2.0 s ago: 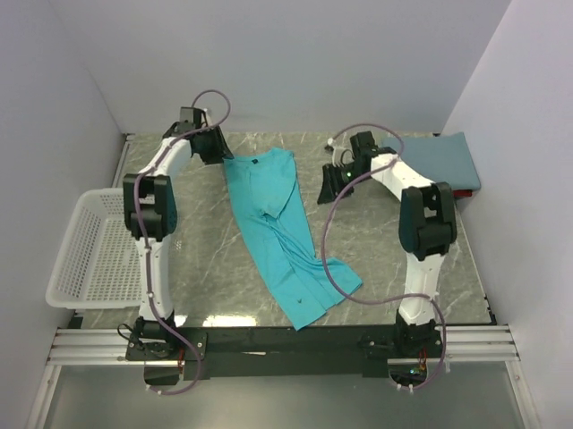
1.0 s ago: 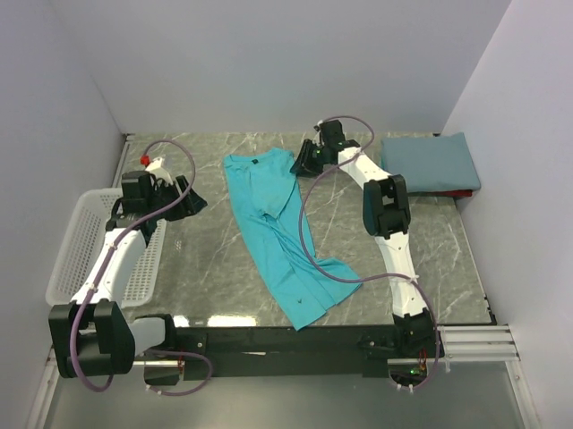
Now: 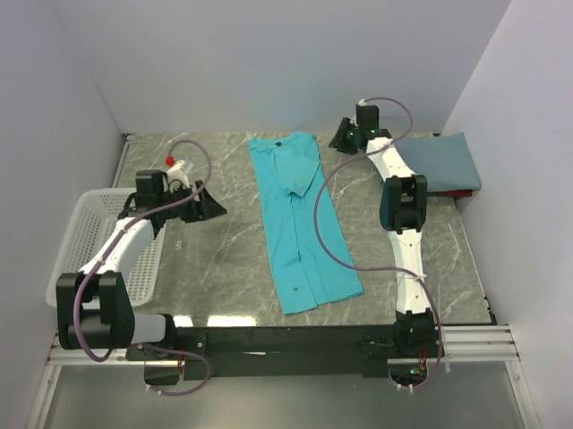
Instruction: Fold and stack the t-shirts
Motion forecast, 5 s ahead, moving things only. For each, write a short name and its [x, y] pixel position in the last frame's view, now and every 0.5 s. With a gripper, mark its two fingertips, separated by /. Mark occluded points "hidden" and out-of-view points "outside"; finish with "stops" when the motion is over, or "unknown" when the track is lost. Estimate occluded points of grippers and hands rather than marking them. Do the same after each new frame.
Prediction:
turquoise t-shirt: [302, 224] [302, 224] [302, 224] [302, 224] [302, 224] [301, 224] [298, 216] [294, 196] [294, 189] stops
robot's left gripper: [214, 213]/[227, 211] [265, 256]/[275, 277] [285, 272]/[290, 303] [295, 295]/[295, 319] [290, 303]/[290, 303] [284, 308]/[284, 308] [282, 291]/[282, 292] [276, 204]/[276, 204] [271, 184]/[271, 184] [234, 144]/[257, 160] [270, 223]/[275, 245]
robot's right gripper: [327, 146]/[335, 149] [335, 170]/[348, 162] [349, 271]/[348, 242] [353, 280]/[349, 252] [353, 297]/[344, 272] [343, 304]/[337, 294] [334, 281]/[334, 281] [317, 199]/[317, 199] [310, 177]/[310, 177] [314, 169]/[327, 153] [328, 238]/[324, 215]

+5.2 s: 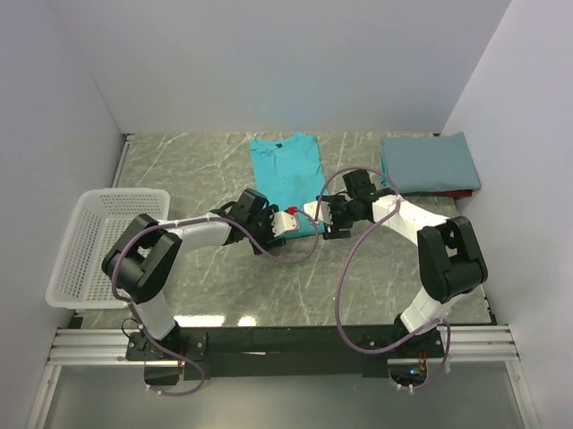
turquoise t-shirt: [293, 188] [293, 188] [292, 188] [295, 198] [301, 234] [305, 229] [301, 215] [298, 209] [295, 203] [292, 198] [289, 198]
robot's left gripper: [269, 228]/[273, 248] [269, 226]/[272, 239] [268, 228]/[269, 235] [270, 240]/[270, 240] [284, 292]/[284, 292] [280, 246]/[280, 246] [267, 200]/[267, 200] [264, 190]/[264, 190] [260, 182]/[260, 182] [256, 178]/[256, 178] [226, 166]/[250, 174]
robot's right gripper: [327, 234]/[323, 212] [329, 234]/[324, 213] [325, 232]/[321, 217] [328, 234]/[328, 234] [345, 278]/[345, 278] [336, 229]/[336, 229] [321, 187]/[321, 187] [317, 180]/[317, 180] [316, 174]/[316, 174] [312, 170]/[312, 169] [315, 170]/[325, 164]

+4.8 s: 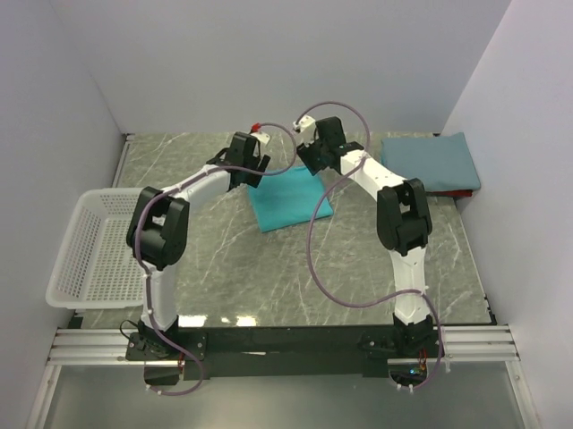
turquoise t-shirt: [289, 198] [290, 198] [290, 198] [290, 198] [300, 191] [347, 171] [375, 154] [389, 145] [406, 145] [420, 152] [425, 156]
robot's left gripper: [235, 168]/[254, 177] [258, 169]/[273, 174] [275, 210]/[283, 210] [273, 211]/[281, 211] [264, 201]/[279, 203] [224, 195]/[242, 200] [219, 197]/[237, 203] stops
robot's right gripper: [309, 167]/[322, 156] [315, 181]/[330, 177] [313, 182]/[329, 186] [303, 192]/[309, 194] [319, 187]/[319, 187] [359, 146]/[359, 146] [381, 133]/[381, 133] [398, 121]/[398, 121] [415, 122]/[415, 122] [425, 138]/[425, 138] [436, 136]/[436, 136]

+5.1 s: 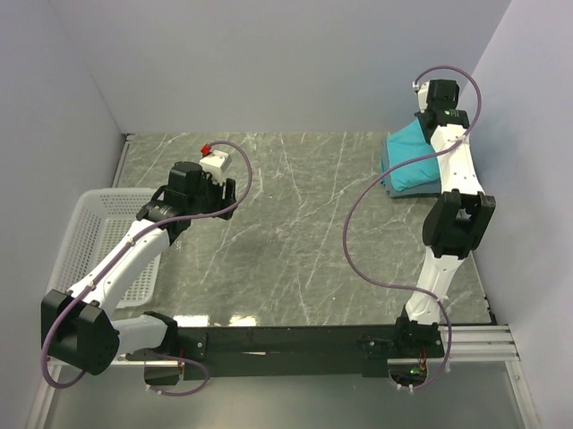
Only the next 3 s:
robot's left gripper: [219, 198]/[237, 205] [219, 199]/[238, 206] [219, 200]/[238, 206] [221, 200]/[239, 207] [220, 201]/[239, 207] [195, 187]/[225, 191] [171, 184]/[203, 180]
robot's right gripper: [441, 138]/[441, 138] [444, 145]/[464, 137] [439, 141]/[458, 132] [444, 188]/[447, 184] [448, 174]/[452, 171] [423, 154]/[455, 148] [429, 176]/[460, 187]

